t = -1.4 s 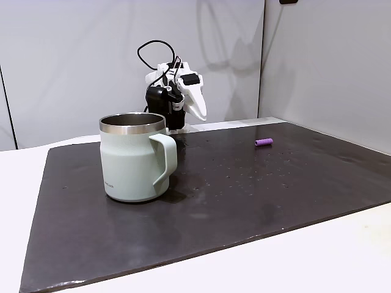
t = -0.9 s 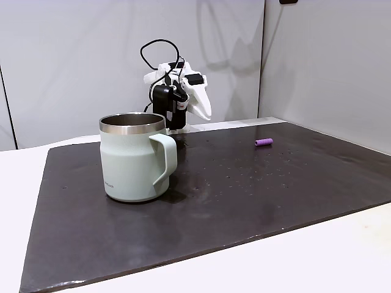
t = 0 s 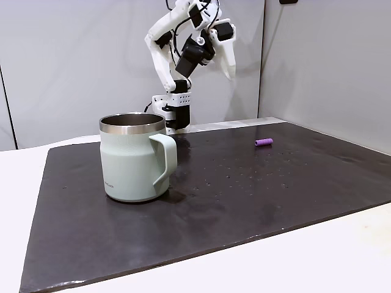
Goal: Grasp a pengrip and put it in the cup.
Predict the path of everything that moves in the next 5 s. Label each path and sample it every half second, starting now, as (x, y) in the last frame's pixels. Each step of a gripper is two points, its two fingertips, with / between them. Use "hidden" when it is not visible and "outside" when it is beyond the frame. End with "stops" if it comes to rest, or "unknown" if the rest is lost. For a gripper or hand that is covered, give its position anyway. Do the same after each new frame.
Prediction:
purple pen grip: (264, 142) (264, 142) (264, 142) (264, 142) (264, 142) (267, 139) (270, 120) (260, 91) (233, 75) (179, 71) (143, 73)
white robot gripper: (233, 79)/(230, 80) (256, 100)/(244, 101) (260, 126)/(249, 121) (270, 142)/(260, 136) (267, 150)/(258, 142) (267, 144)/(262, 138) (270, 122)/(266, 118) (259, 94)/(256, 90) (232, 77)/(230, 73) (175, 73)/(175, 70) (139, 74)/(141, 71)

